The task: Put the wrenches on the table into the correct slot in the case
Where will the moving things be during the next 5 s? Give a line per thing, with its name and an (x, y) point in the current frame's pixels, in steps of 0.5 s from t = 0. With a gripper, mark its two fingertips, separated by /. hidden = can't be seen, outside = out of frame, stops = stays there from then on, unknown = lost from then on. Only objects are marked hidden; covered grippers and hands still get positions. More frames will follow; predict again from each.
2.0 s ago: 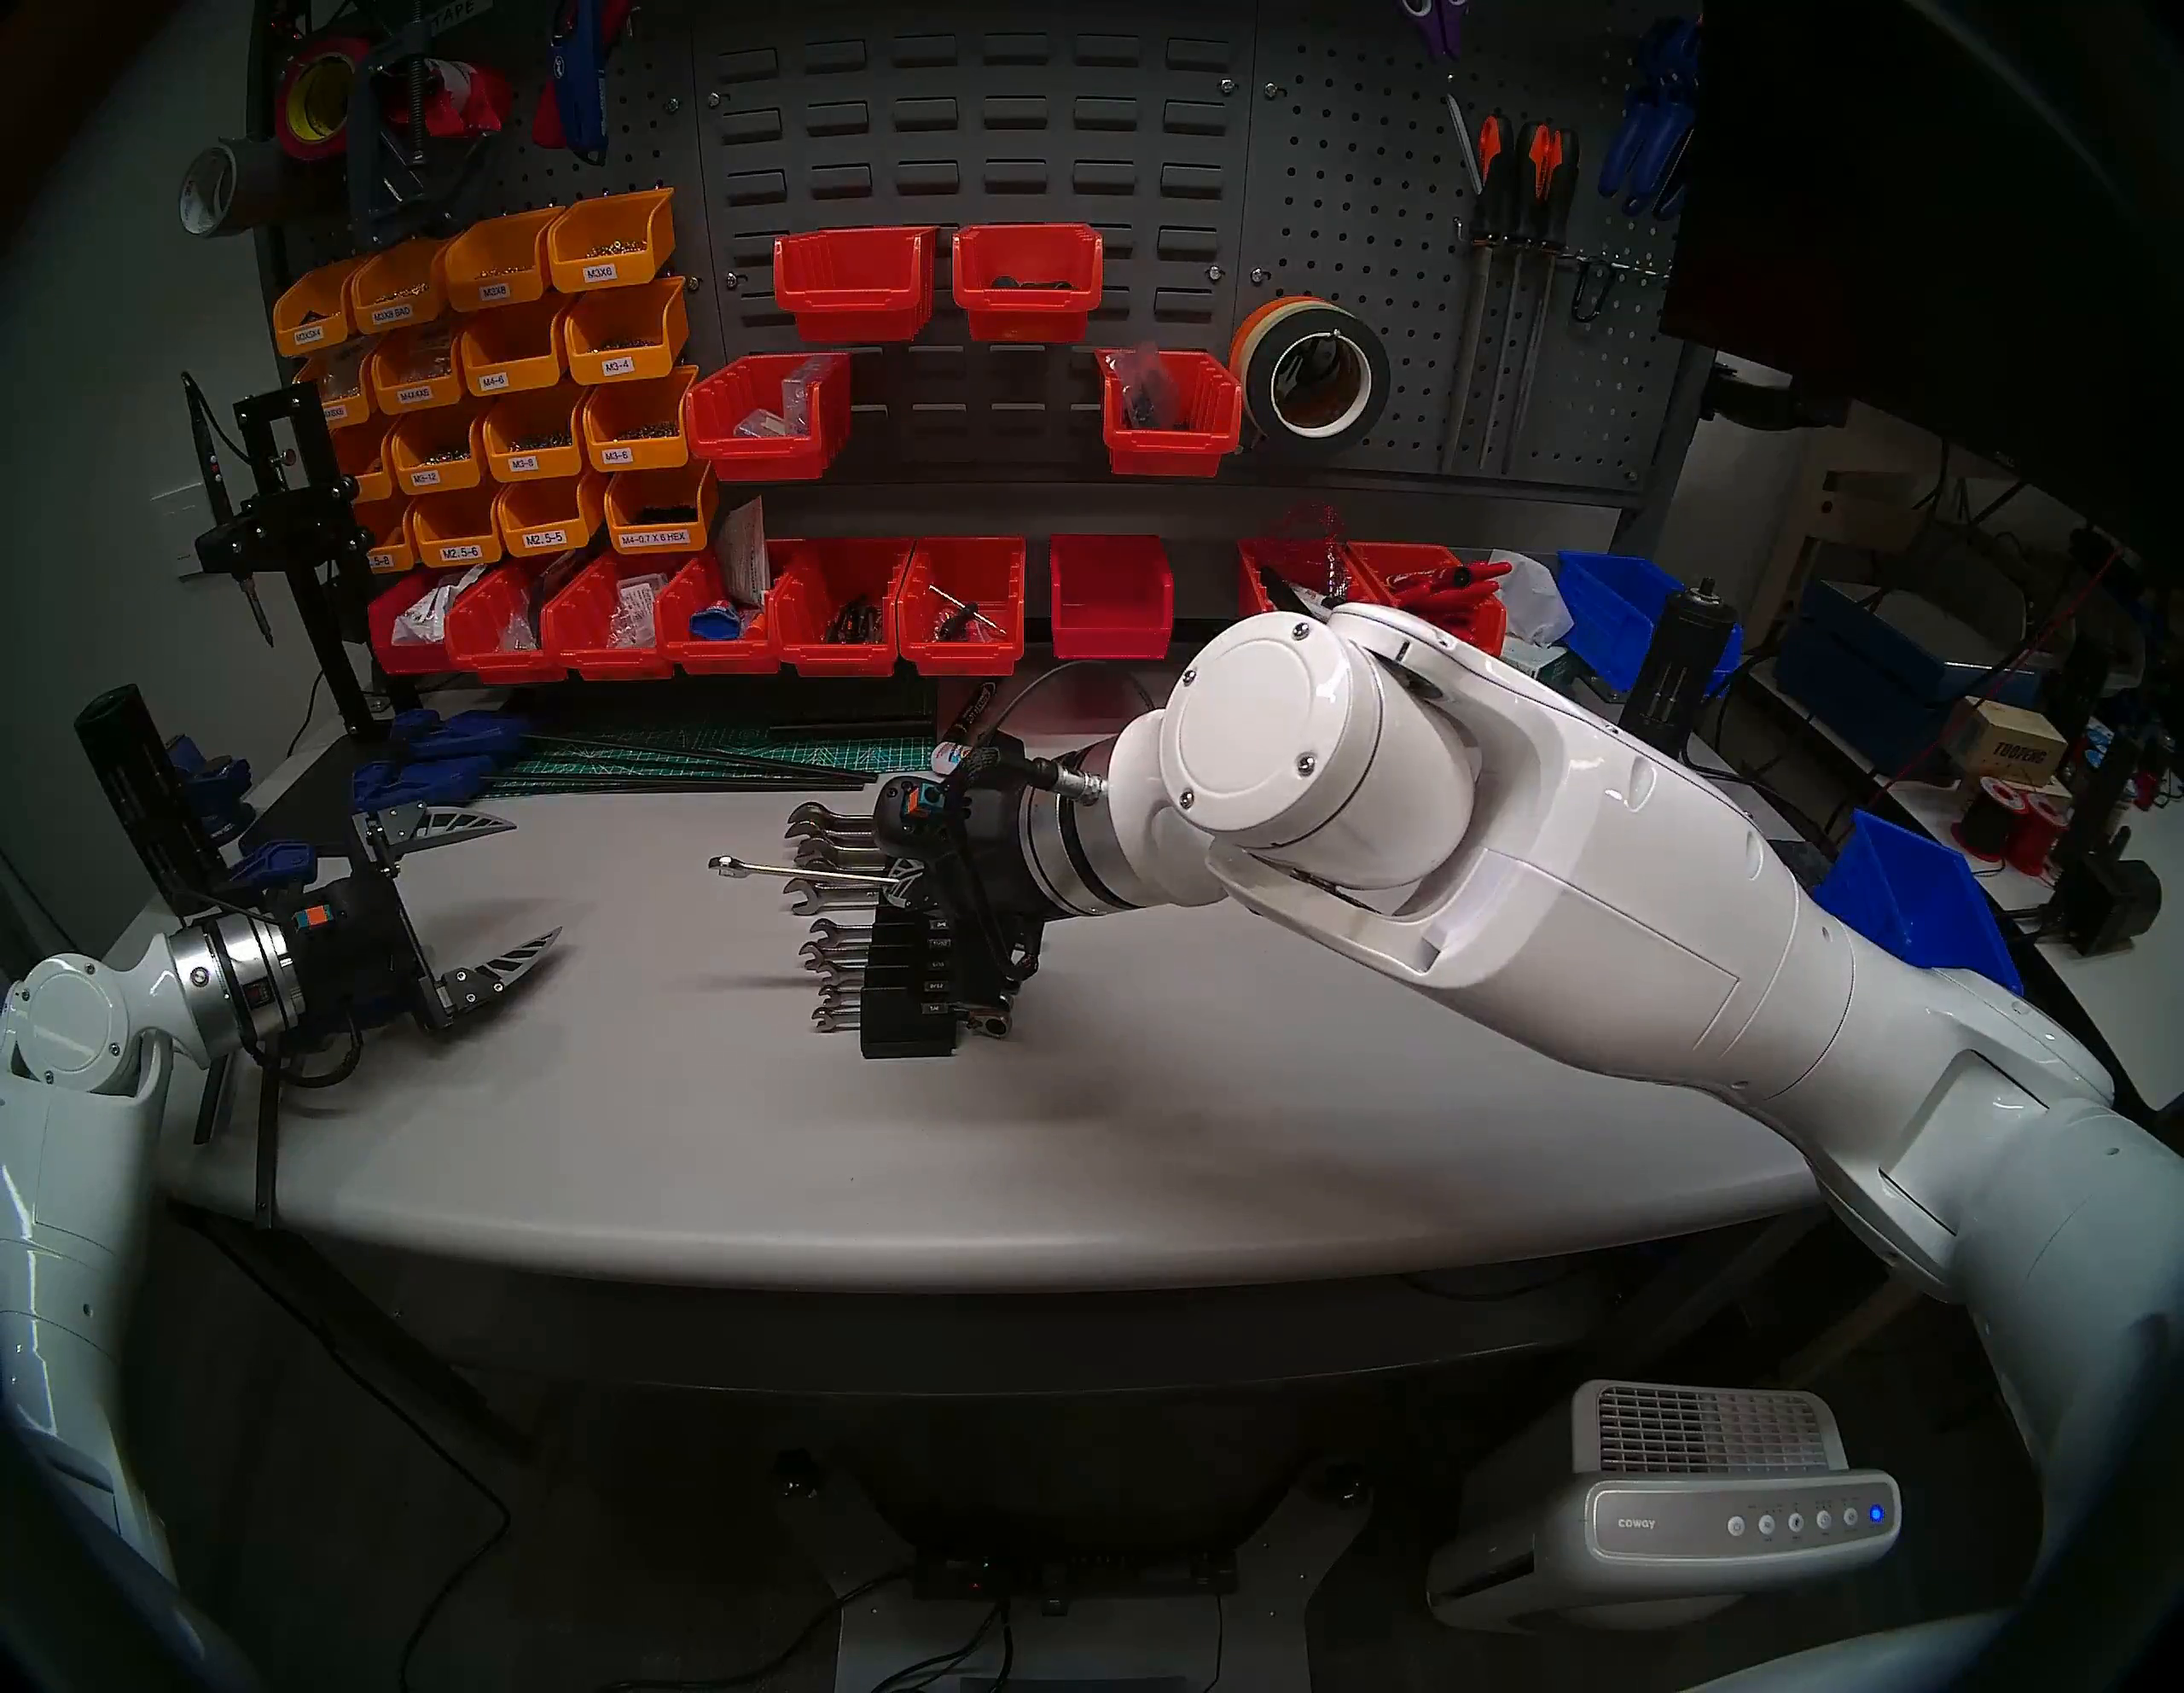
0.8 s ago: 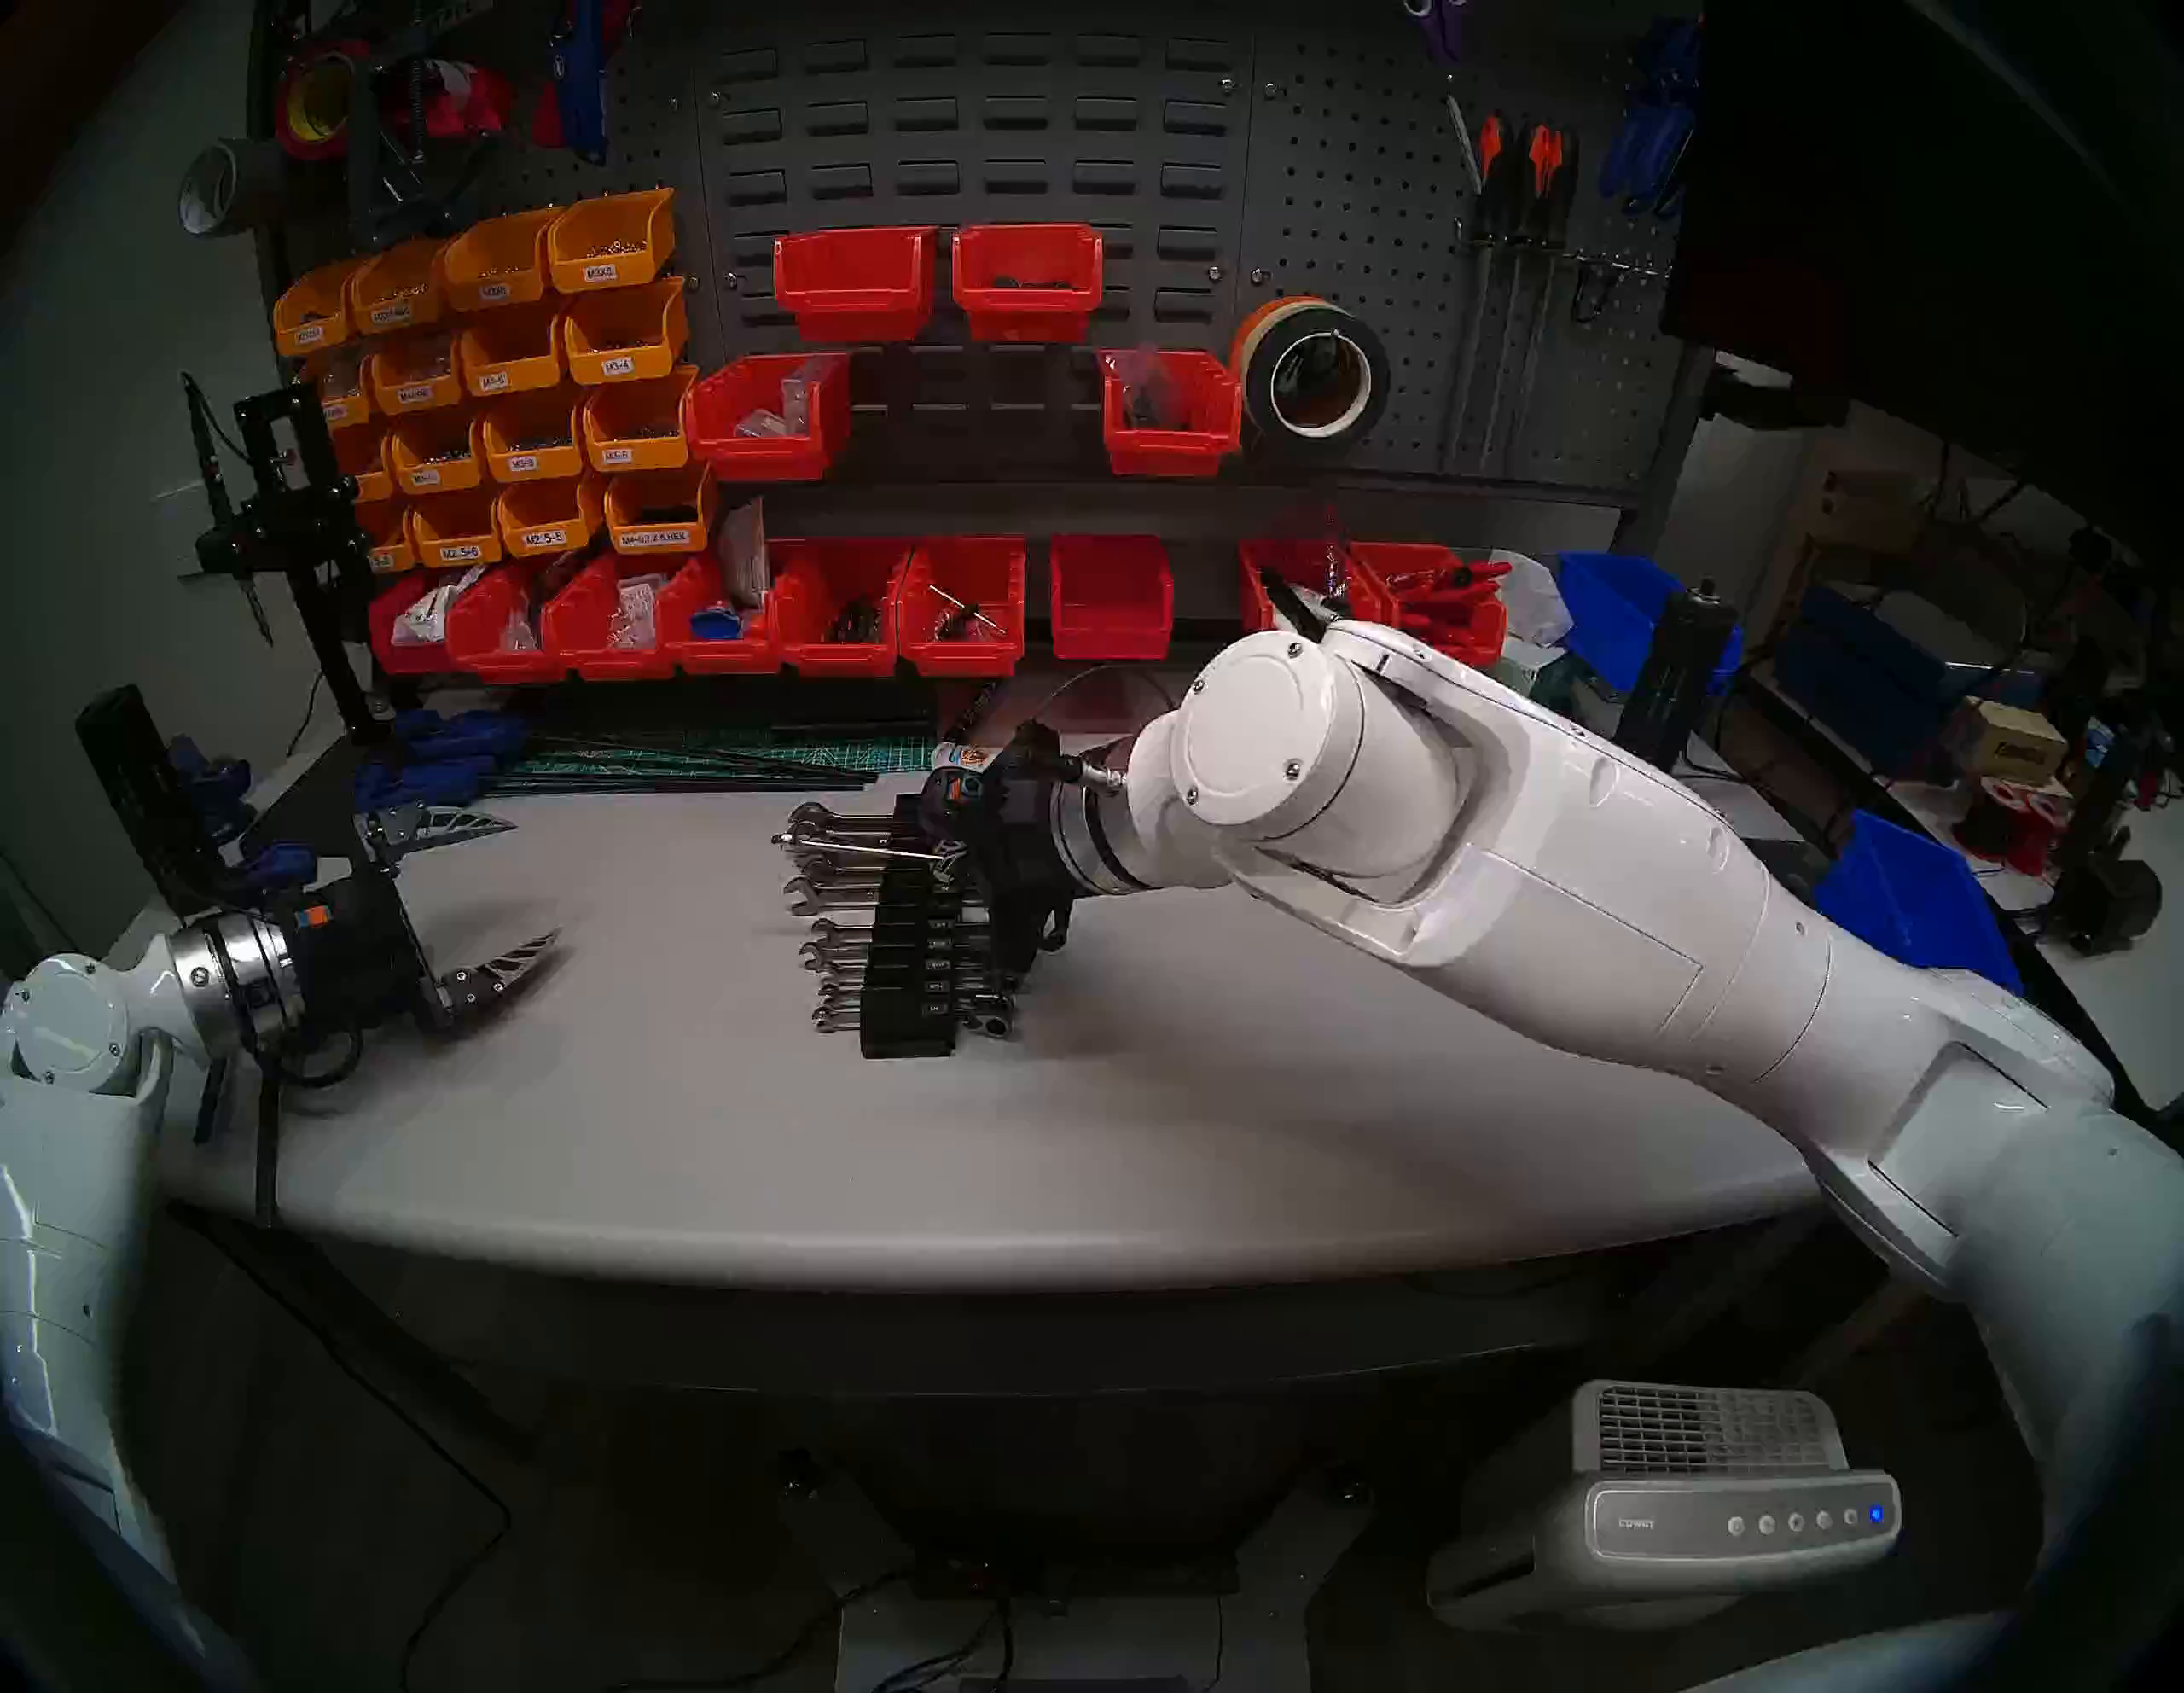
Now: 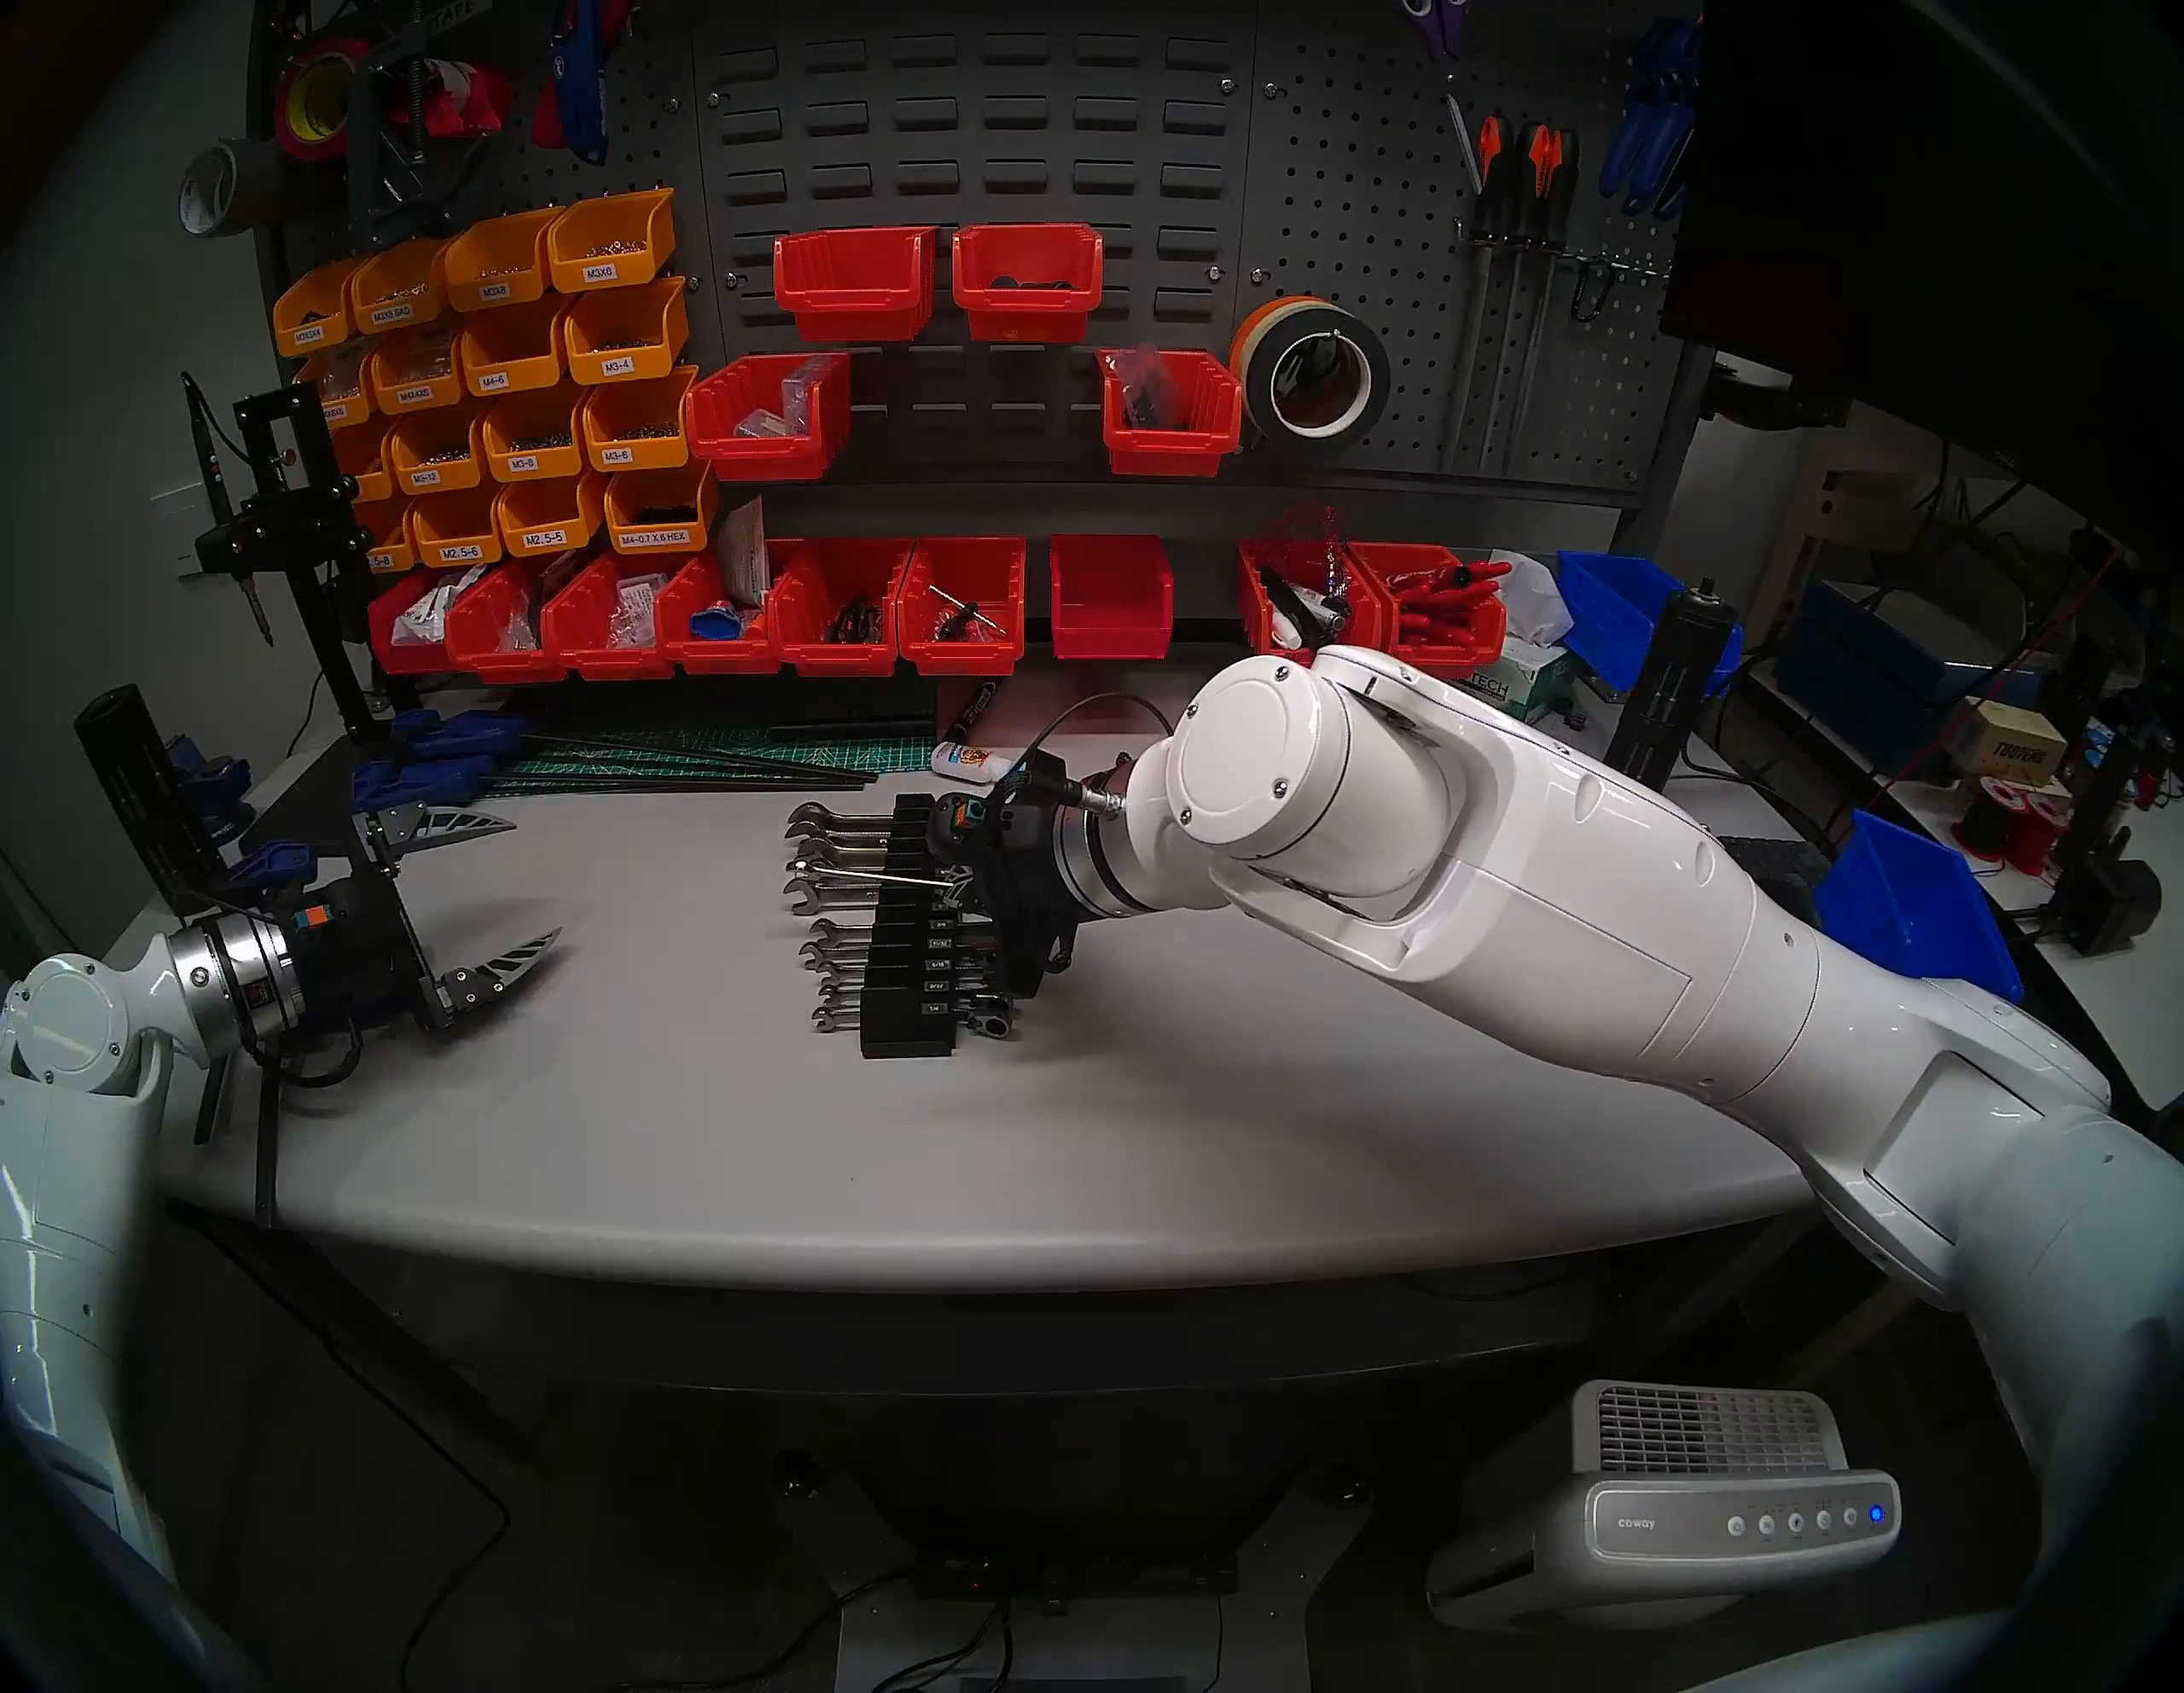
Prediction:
robot's right gripper: (982, 885)/(981, 889) (990, 889)/(990, 892) (997, 893)/(996, 896) (996, 891)/(996, 894) (996, 861)/(996, 864) (978, 841)/(978, 845) (975, 852)/(975, 855) (991, 866)/(991, 869) (994, 882)/(994, 885) stops

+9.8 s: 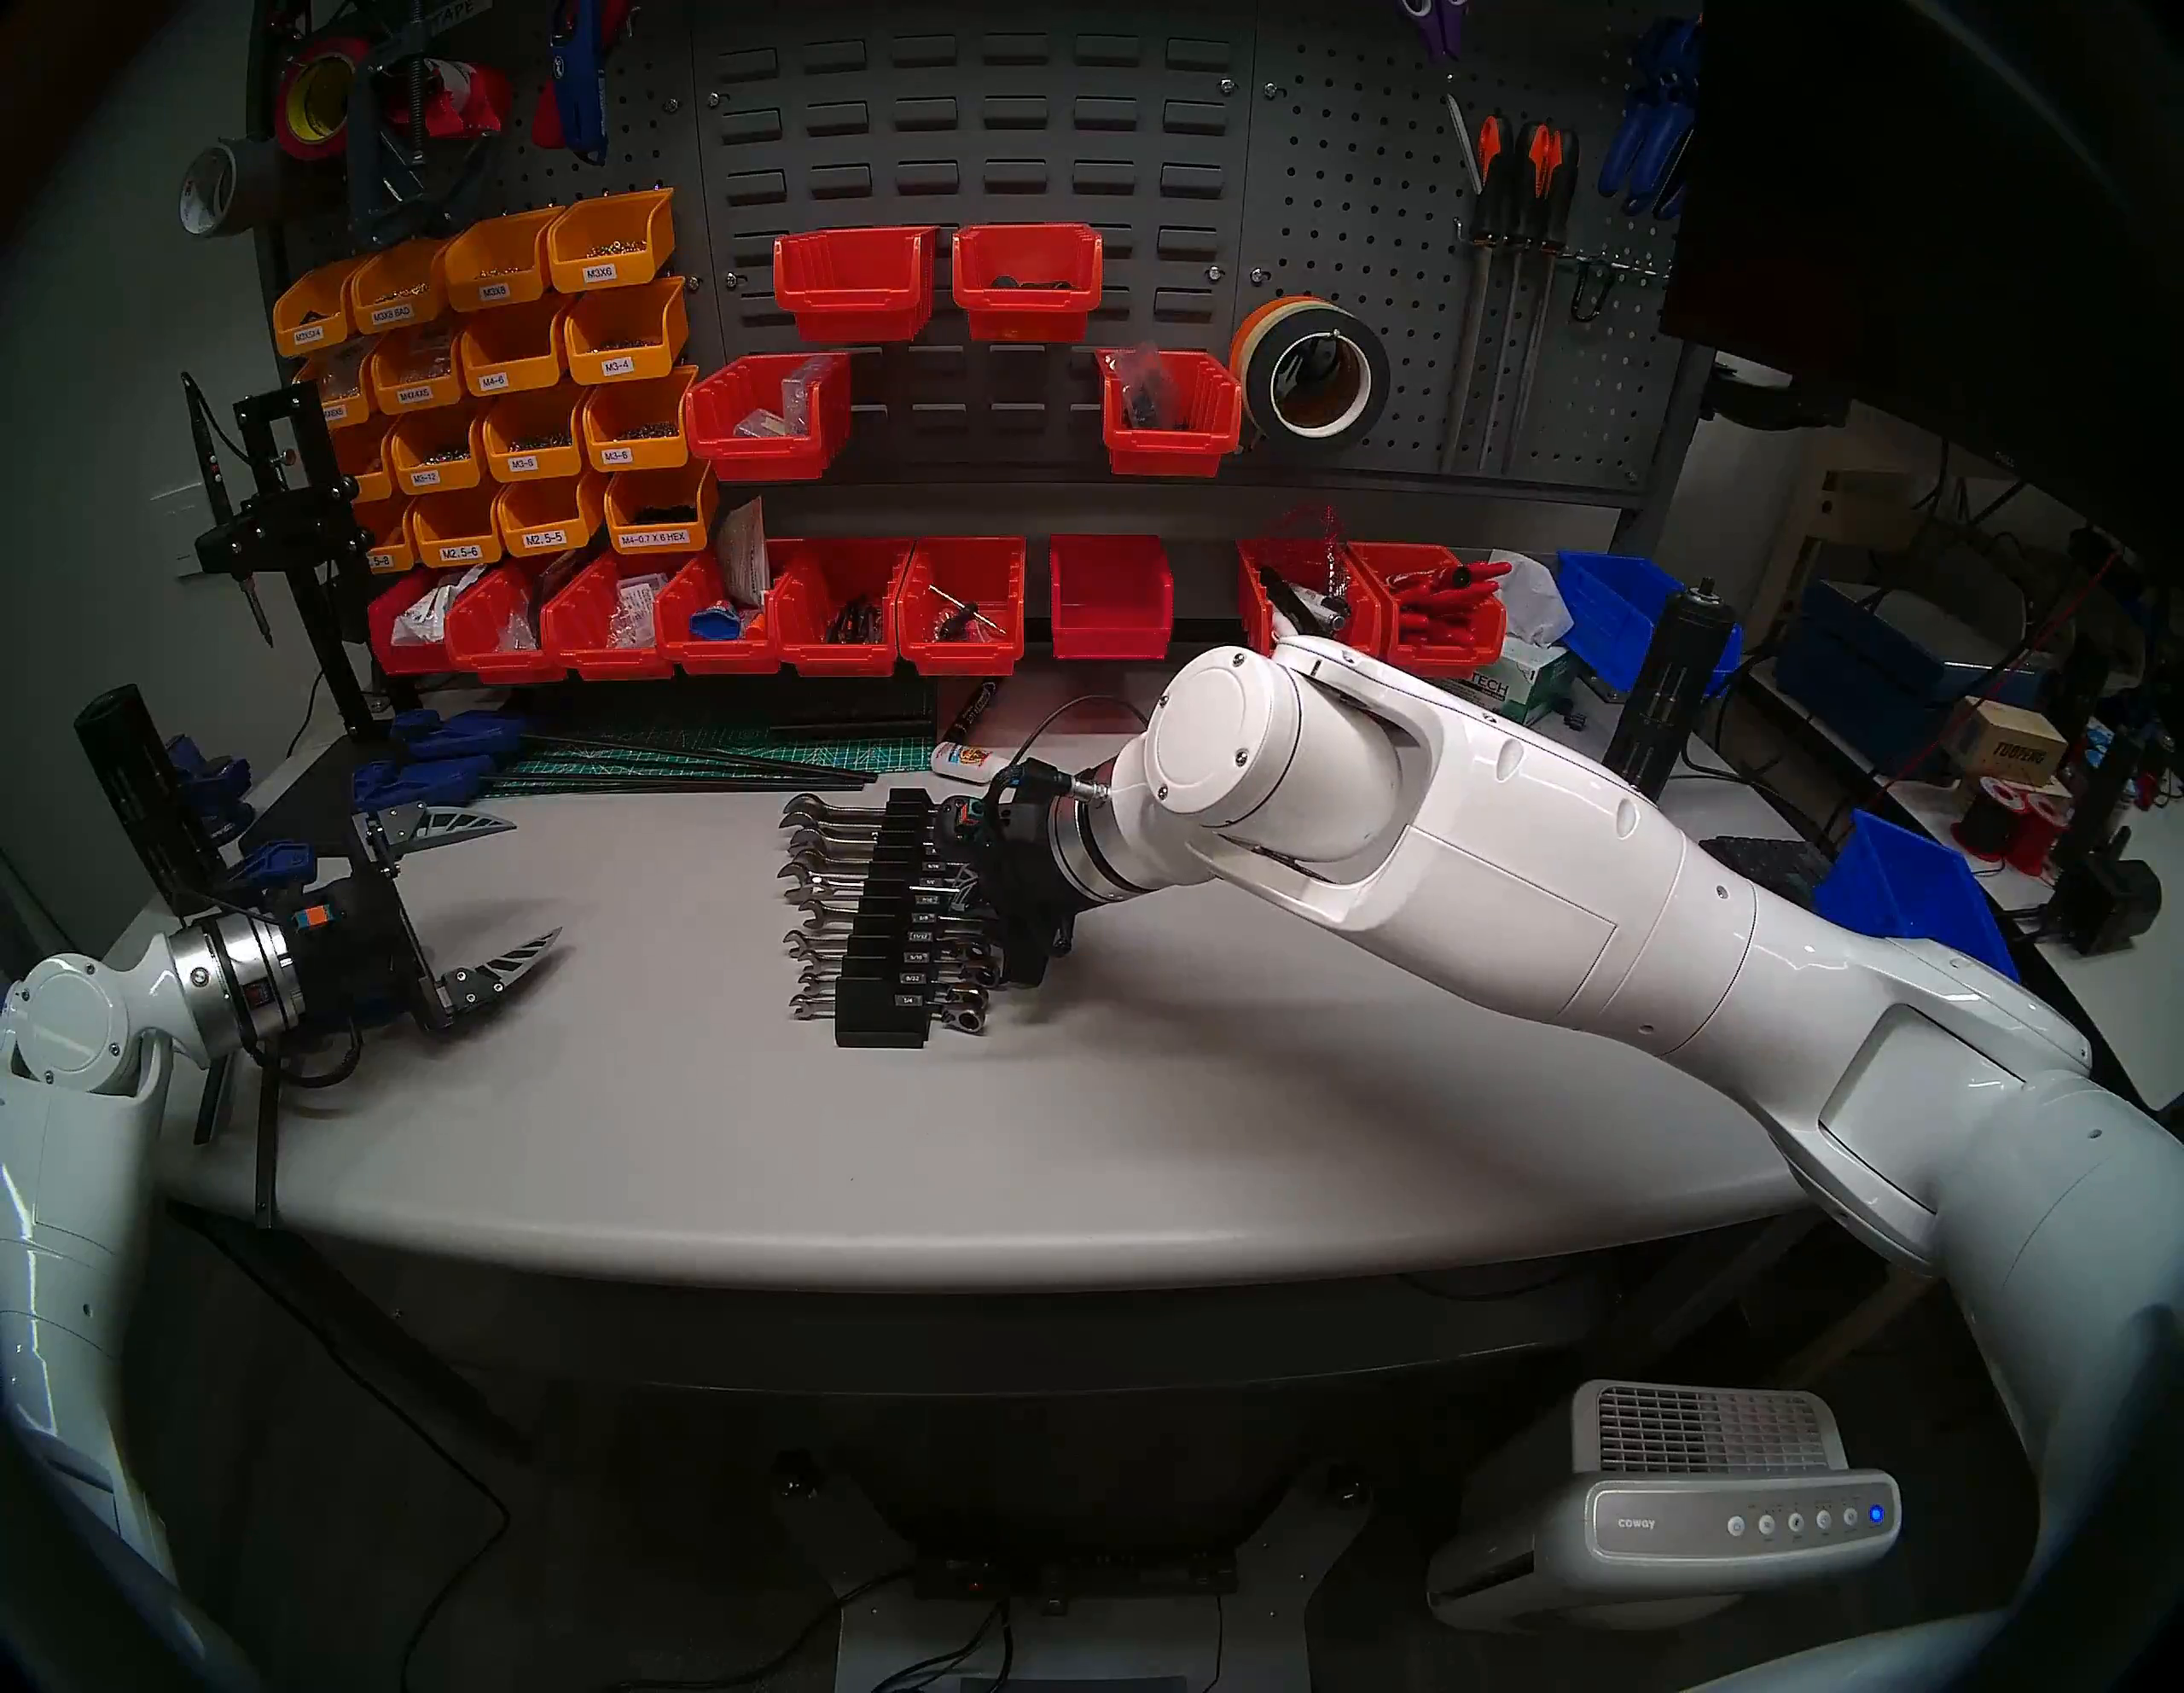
robot's right gripper: (986, 890)/(985, 893) (982, 889)/(982, 891) (981, 887)/(980, 890) (980, 885)/(980, 888) (979, 882)/(978, 885) (979, 883)/(978, 886) (978, 883)/(978, 886) (977, 881)/(977, 884) (978, 871)/(976, 888) (976, 861)/(974, 886) (974, 839)/(970, 894)

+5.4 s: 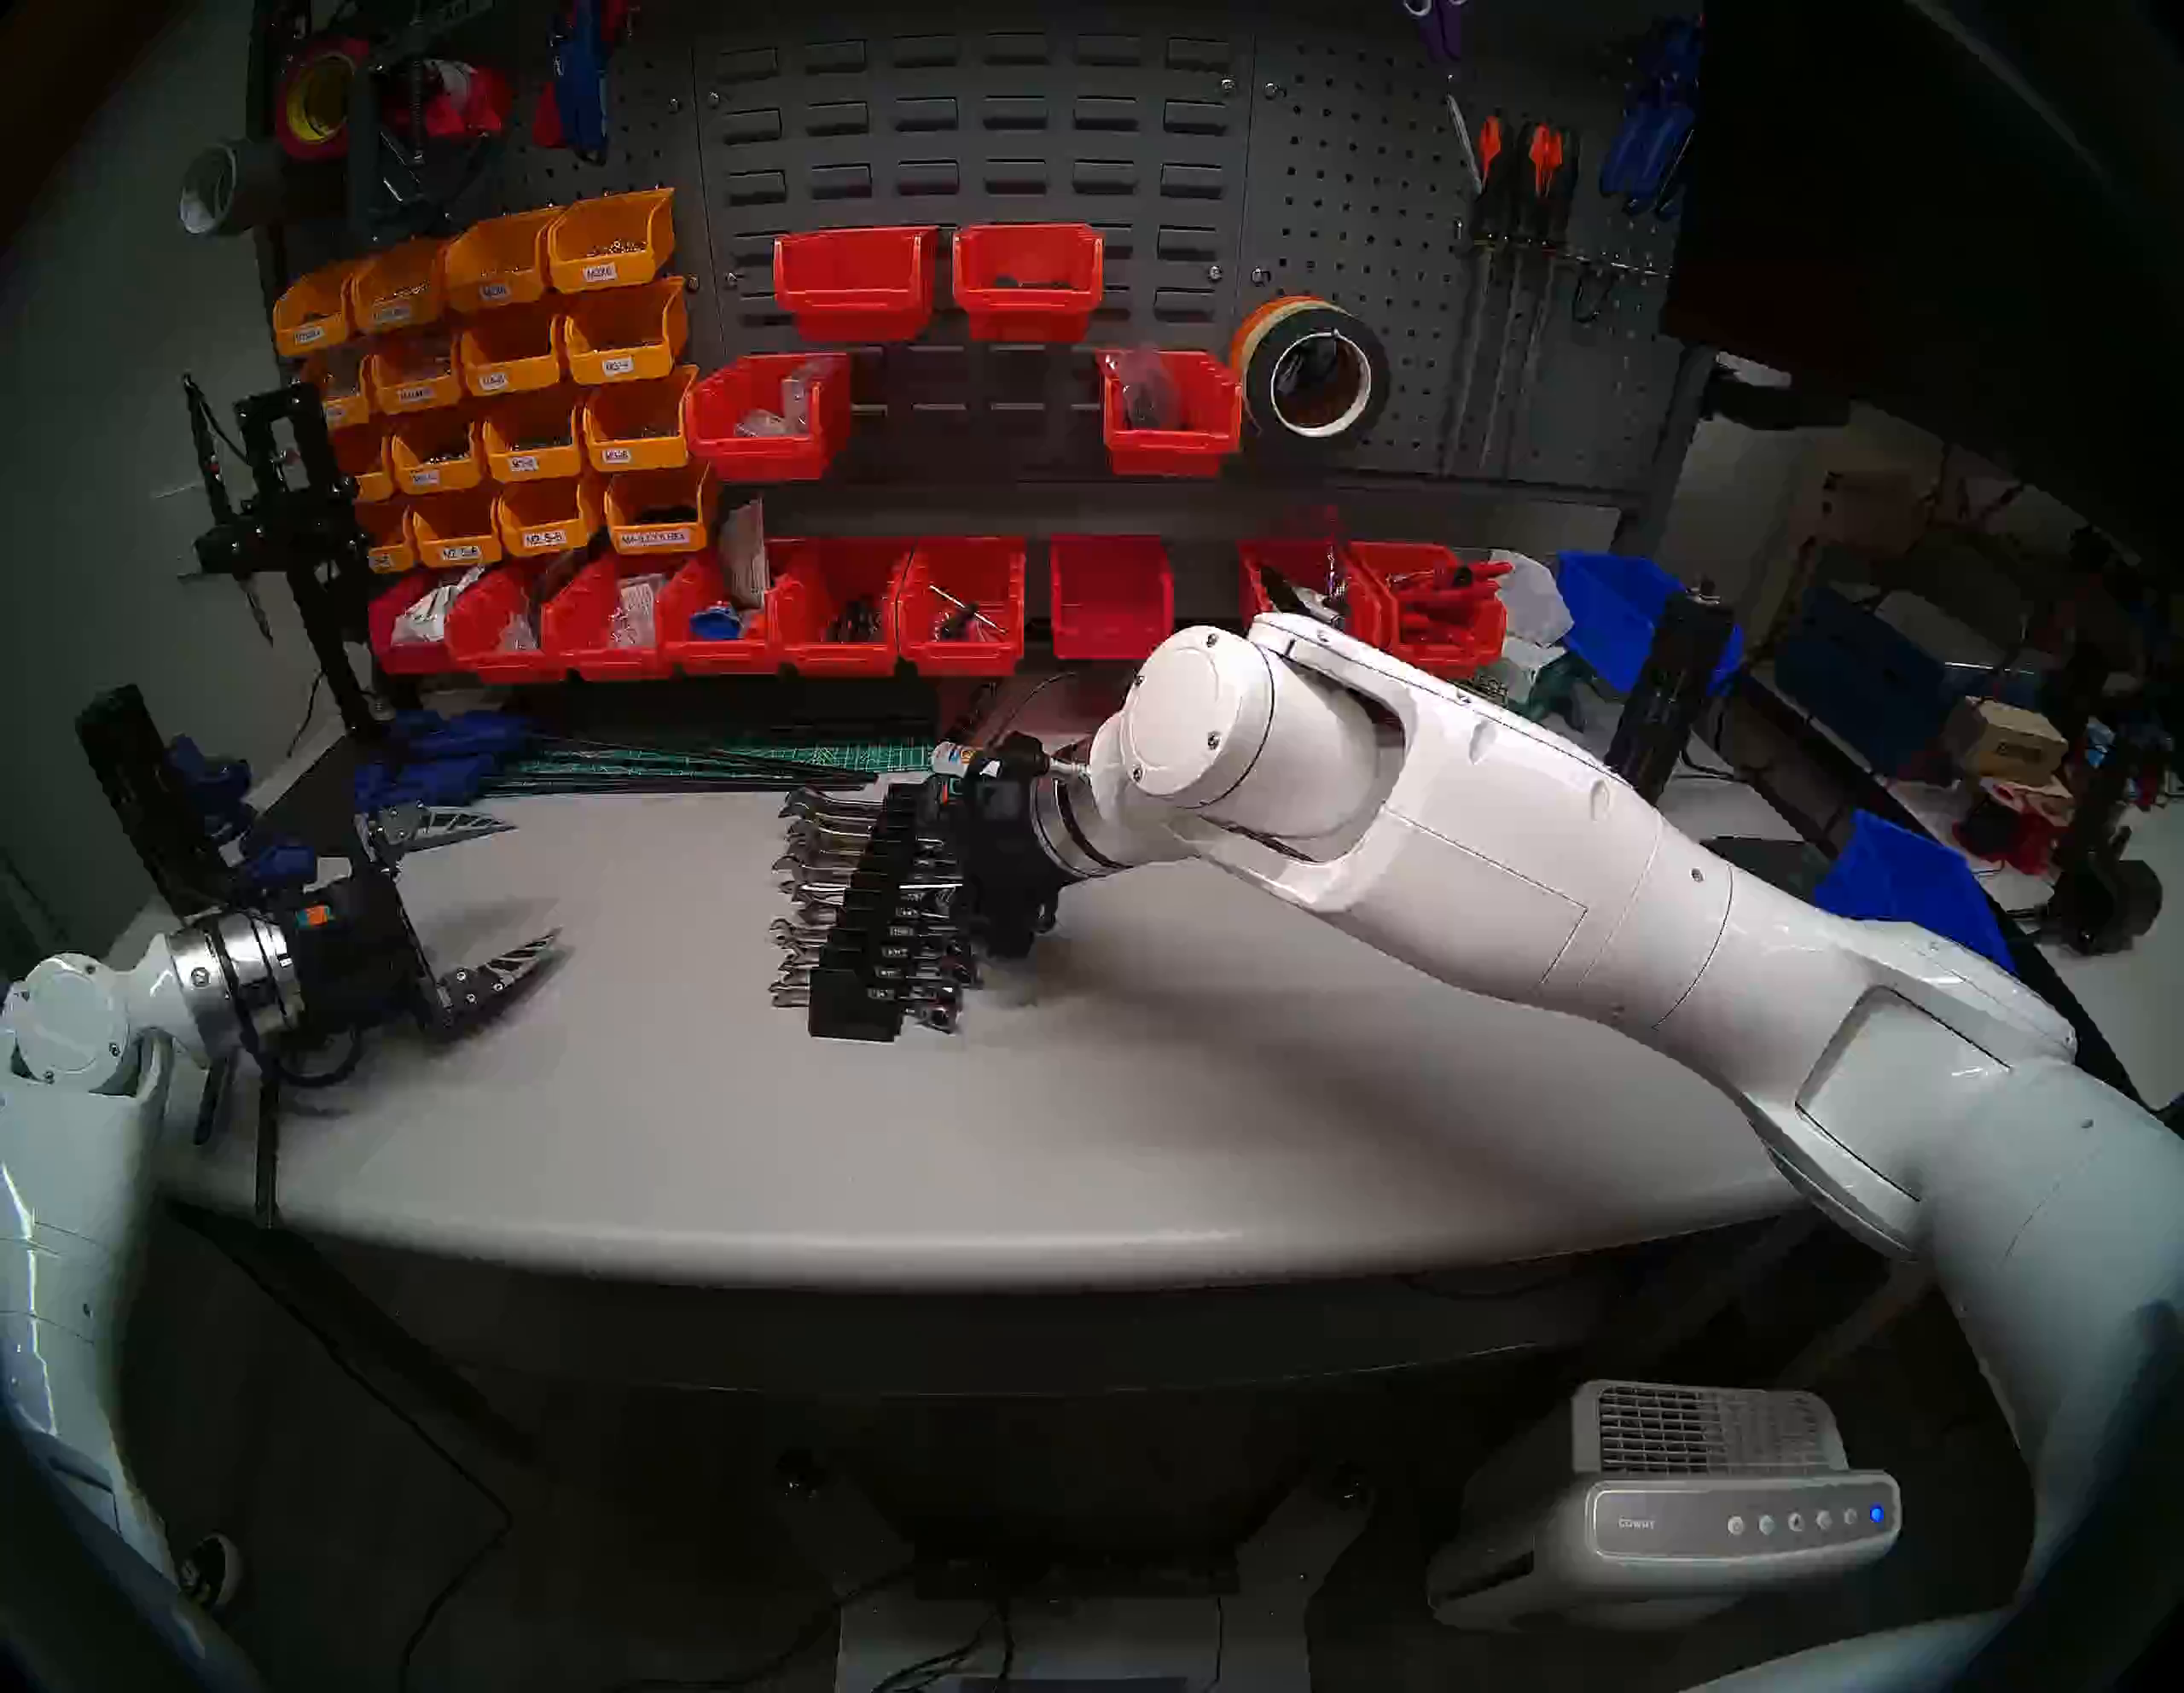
robot's right gripper: (975, 837)/(970, 893) (974, 830)/(969, 889) (972, 823)/(968, 891) (974, 809)/(970, 877) (972, 806)/(968, 879) (969, 801)/(964, 886) (970, 787)/(964, 887) (966, 773)/(961, 879) stops

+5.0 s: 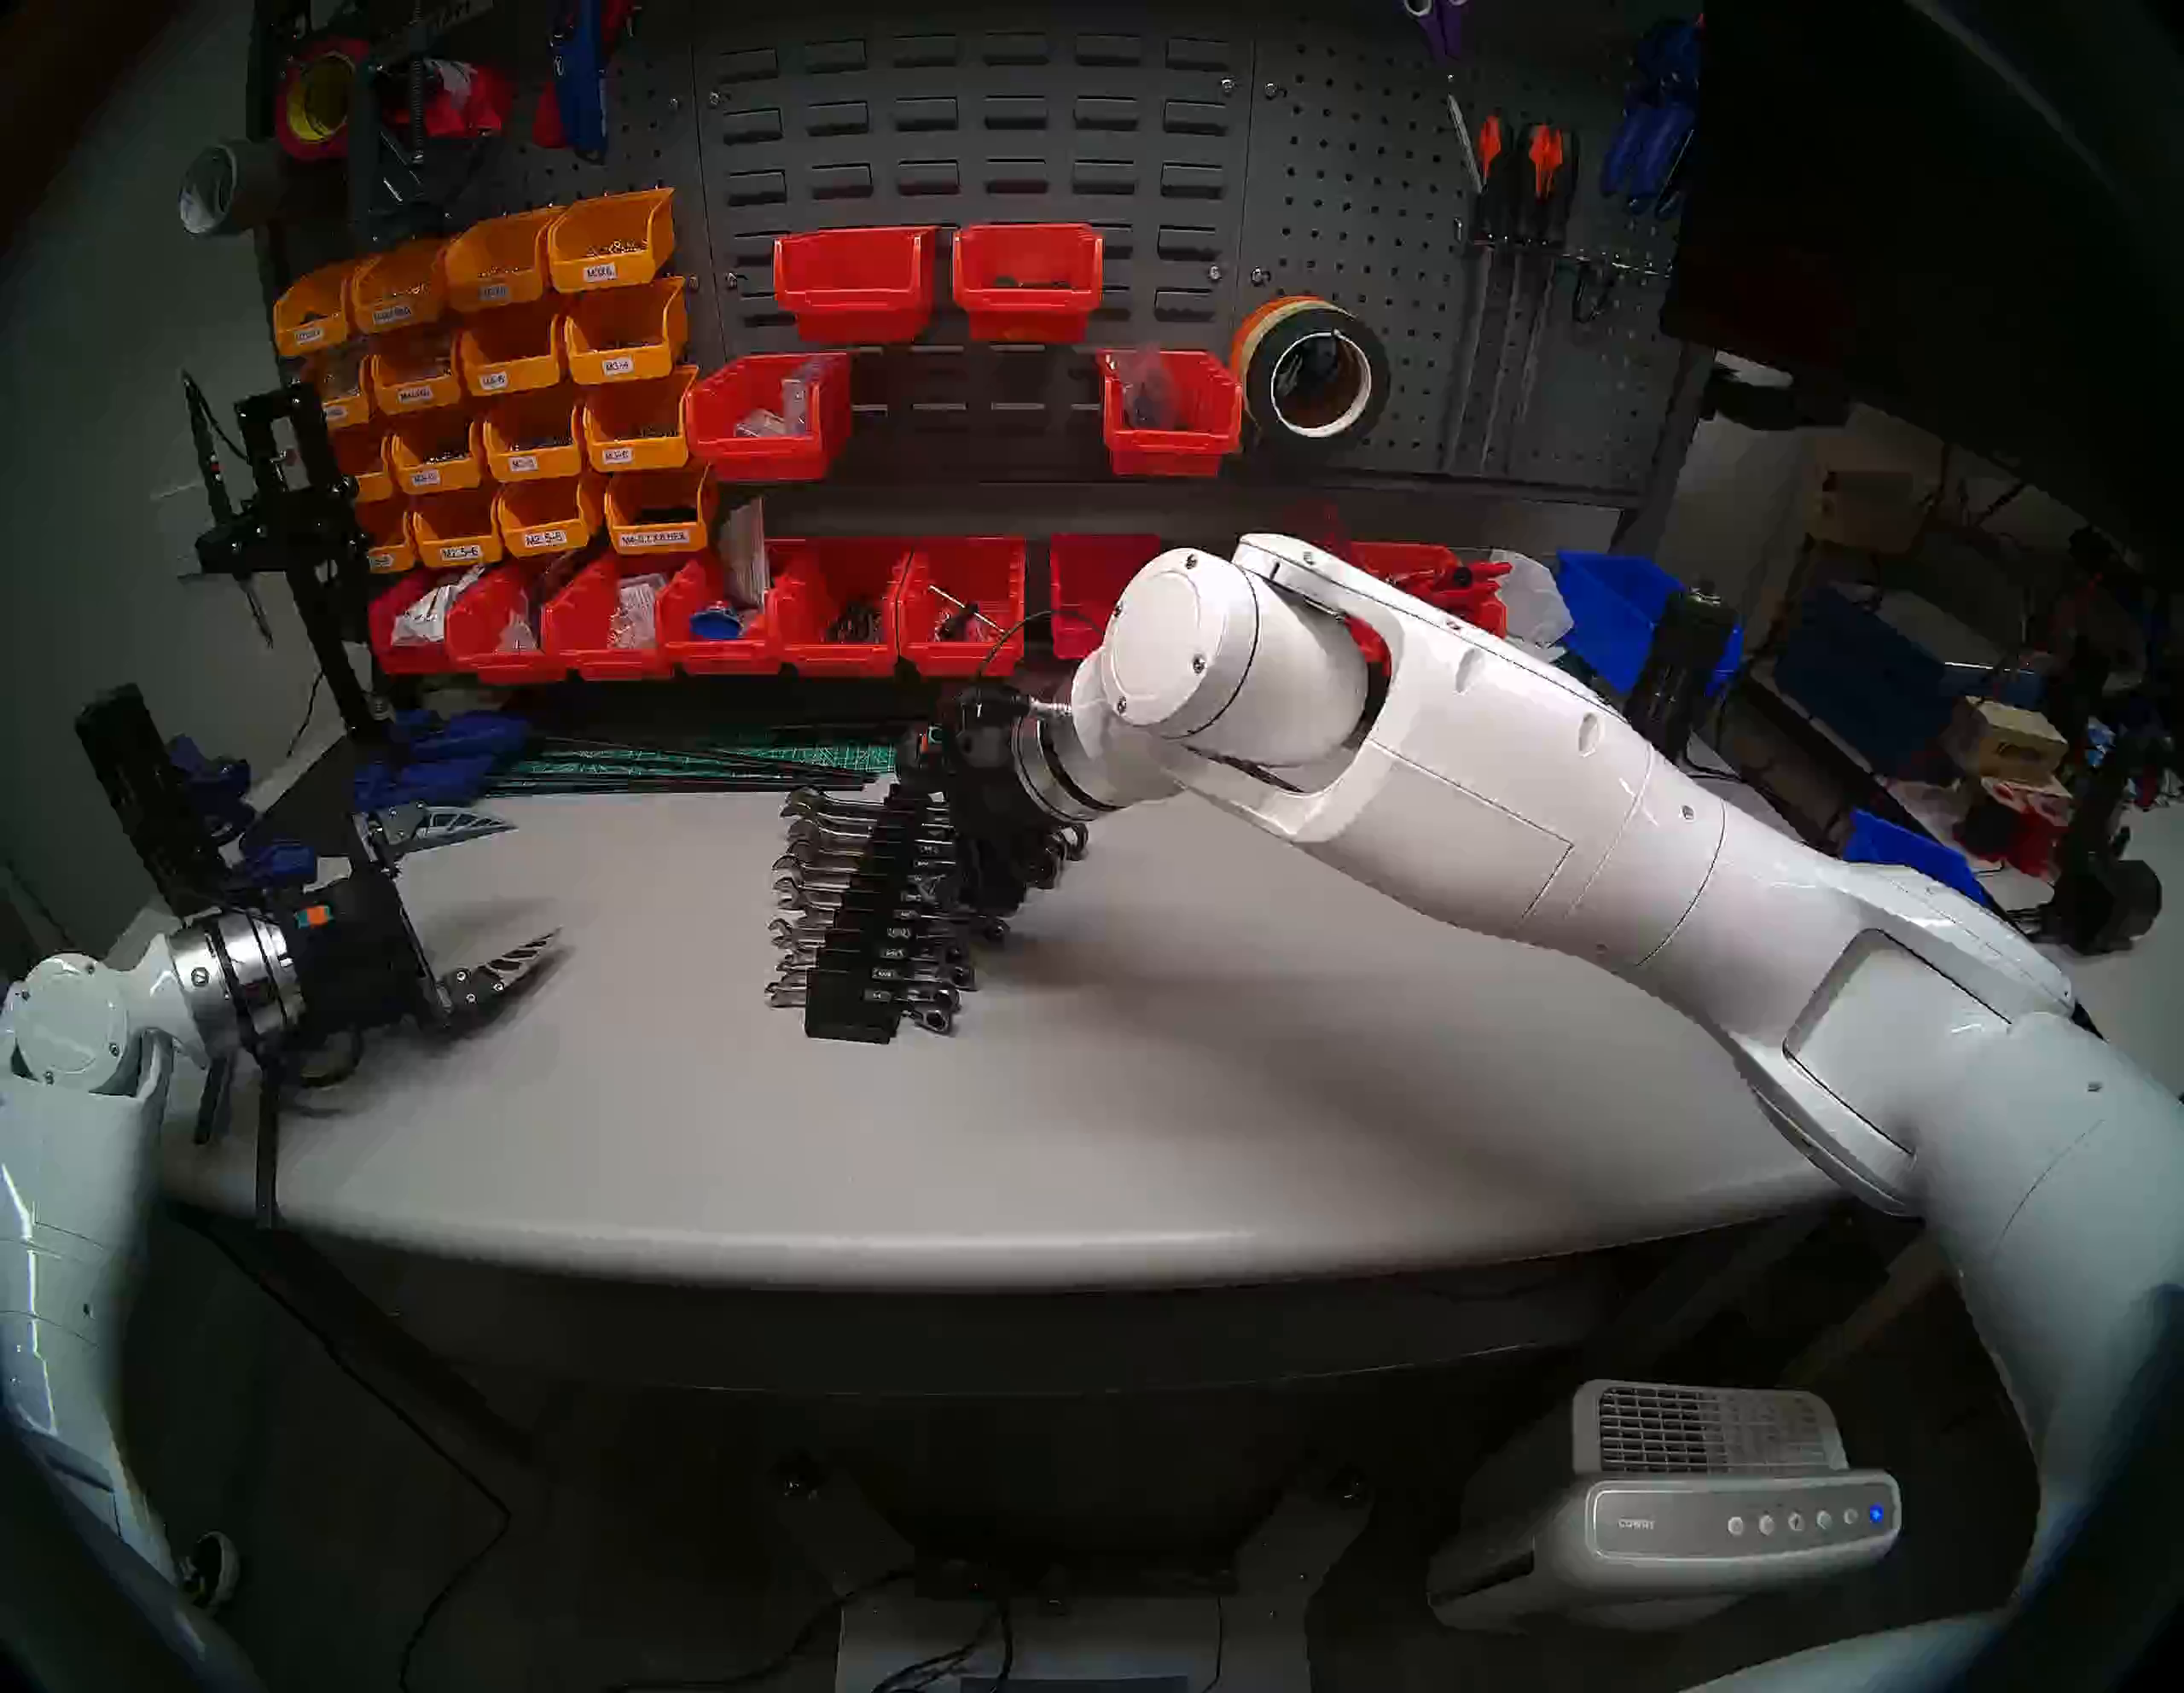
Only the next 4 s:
robot's right gripper: (958, 767)/(955, 874) (965, 759)/(961, 866) (969, 696)/(960, 806) (1002, 599)/(984, 713) (1061, 534)/(1026, 649) (1089, 534)/(1030, 640) (1099, 527)/(1022, 620) (1120, 518)/(1030, 598) (1126, 522)/(1031, 596)

